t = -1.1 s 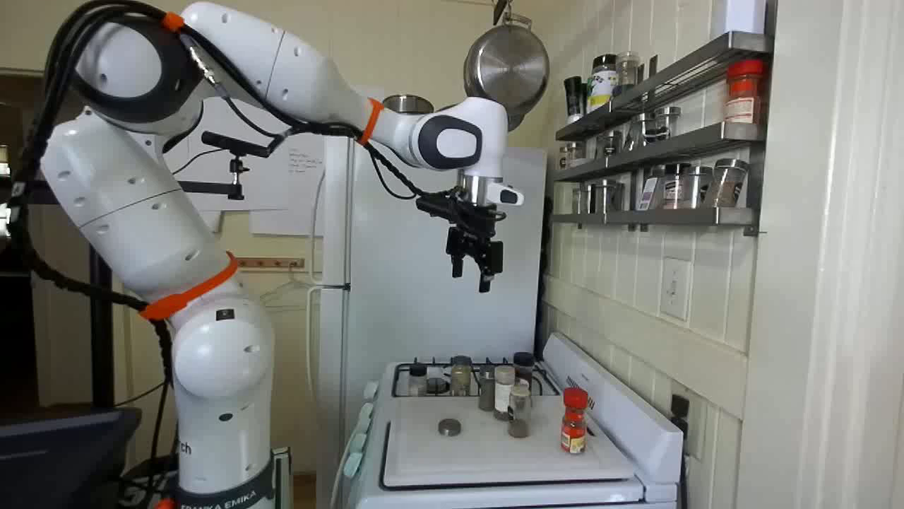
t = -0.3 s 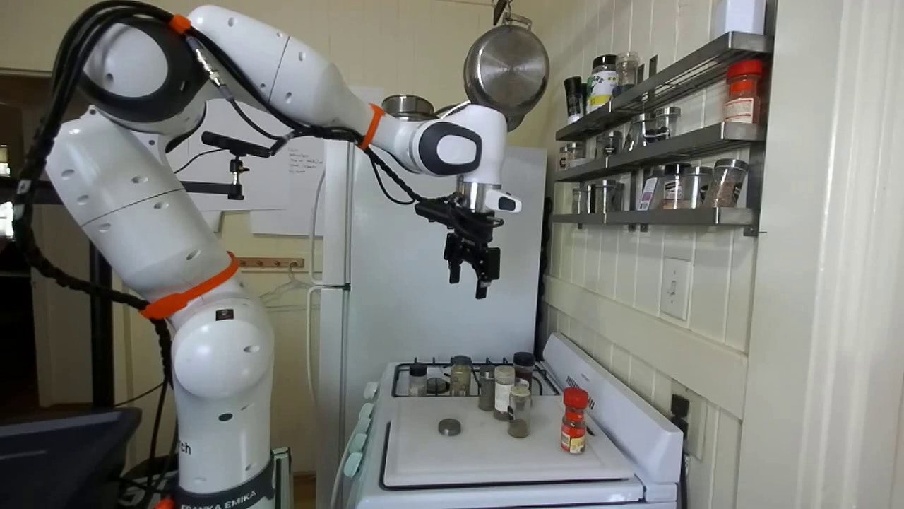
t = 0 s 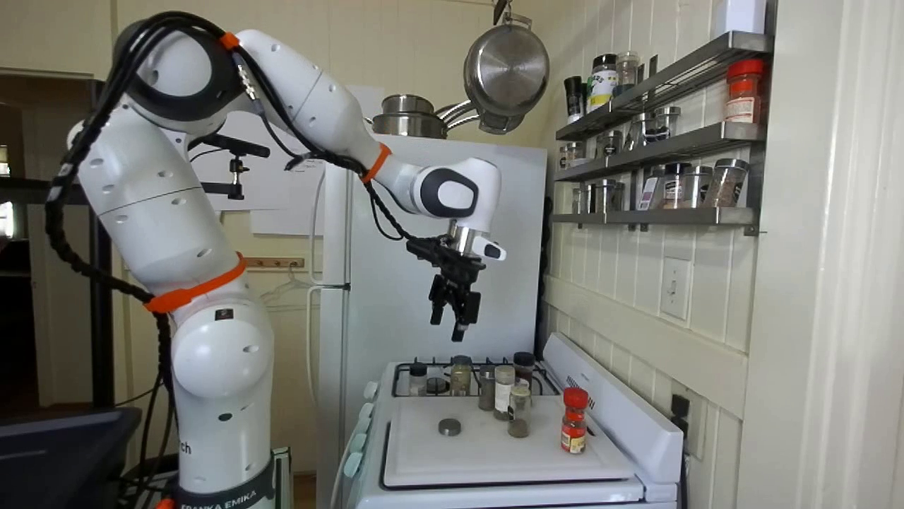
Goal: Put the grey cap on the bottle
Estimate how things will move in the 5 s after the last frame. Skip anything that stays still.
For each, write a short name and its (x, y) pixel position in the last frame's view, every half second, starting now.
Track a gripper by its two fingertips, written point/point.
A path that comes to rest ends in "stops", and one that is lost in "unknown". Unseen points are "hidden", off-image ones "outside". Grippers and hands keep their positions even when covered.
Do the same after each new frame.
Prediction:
grey round cap: (449, 427) (449, 427) (449, 427) (449, 427) (449, 427) (449, 427) (447, 427) (443, 426) (440, 423) (431, 396) (441, 379)
gripper: (456, 342)/(436, 327) (457, 382)/(437, 367) (455, 386)/(436, 371) (451, 421)/(432, 404) (458, 431)/(442, 416) (463, 434)/(447, 421) (460, 431)/(443, 416) (449, 431)/(434, 417) (444, 429)/(435, 419) (435, 409)/(428, 401) (434, 363)/(431, 357)

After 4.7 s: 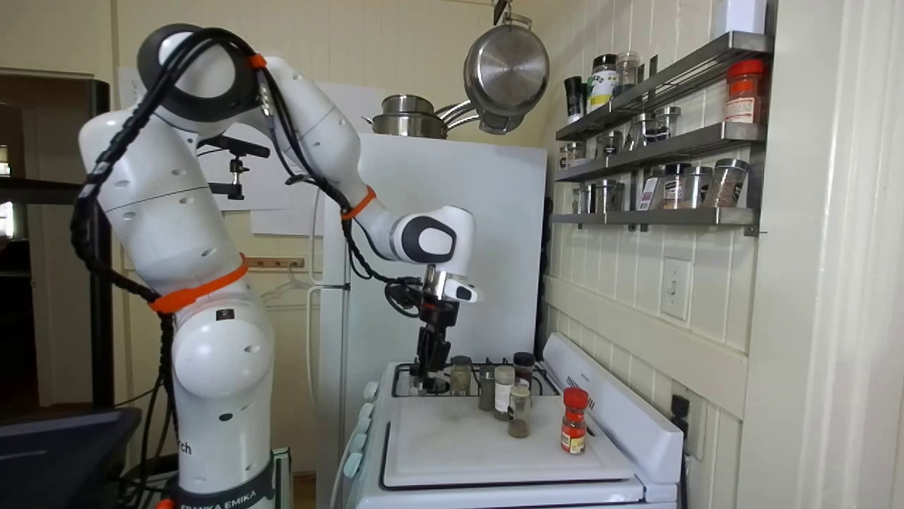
grey round cap: (427, 383) (449, 378) (471, 372) (491, 369) (504, 377) (517, 384) stops
gripper: (429, 390)/(422, 383) (444, 359)/(442, 354) (449, 361)/(447, 355) (500, 381)/(496, 370) (515, 393)/(509, 380) (523, 391)/(516, 379) (523, 396)/(515, 384) (525, 396)/(517, 384) (525, 396)/(516, 385) (526, 398)/(514, 382) (528, 397)/(511, 376)

